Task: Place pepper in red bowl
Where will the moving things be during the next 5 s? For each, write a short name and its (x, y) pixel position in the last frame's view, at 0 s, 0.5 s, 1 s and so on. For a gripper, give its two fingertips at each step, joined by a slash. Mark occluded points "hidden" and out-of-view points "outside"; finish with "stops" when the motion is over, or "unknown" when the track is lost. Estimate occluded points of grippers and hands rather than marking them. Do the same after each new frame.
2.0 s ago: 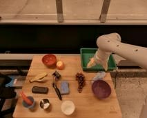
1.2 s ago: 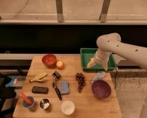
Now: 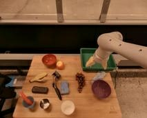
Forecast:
robot's right gripper: (89, 66)/(105, 68) (80, 65)/(96, 65) (64, 67)/(80, 64) (55, 69)/(70, 64) (54, 70)/(69, 65) (43, 81)/(58, 73) (31, 88)/(45, 78) (25, 91)/(40, 80) (23, 93)/(38, 82) (21, 96)/(36, 85) (18, 100)/(33, 89)

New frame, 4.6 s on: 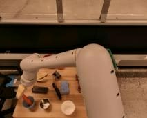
red chili pepper: (27, 99) (27, 100) (27, 100) (27, 100) (27, 97) (31, 88) (39, 77) (42, 67) (43, 65) (43, 63) (45, 61)
robot's right gripper: (20, 97)/(35, 86) (18, 101)/(32, 90) (20, 99)/(27, 94) (22, 97)/(23, 96) (21, 94)/(22, 94) (24, 85)/(25, 84) (33, 73)/(34, 72) (39, 62)/(40, 62) (39, 58)/(40, 58) (40, 59)/(40, 58) (43, 57)/(43, 57)

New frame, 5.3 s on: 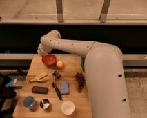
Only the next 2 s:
red chili pepper: (45, 60) (47, 60) (49, 59) (50, 60) (50, 59)
robot's right gripper: (42, 55)/(43, 54) (45, 53)/(46, 52) (45, 56)/(52, 53) (42, 57)/(53, 53) (40, 55)/(51, 51)

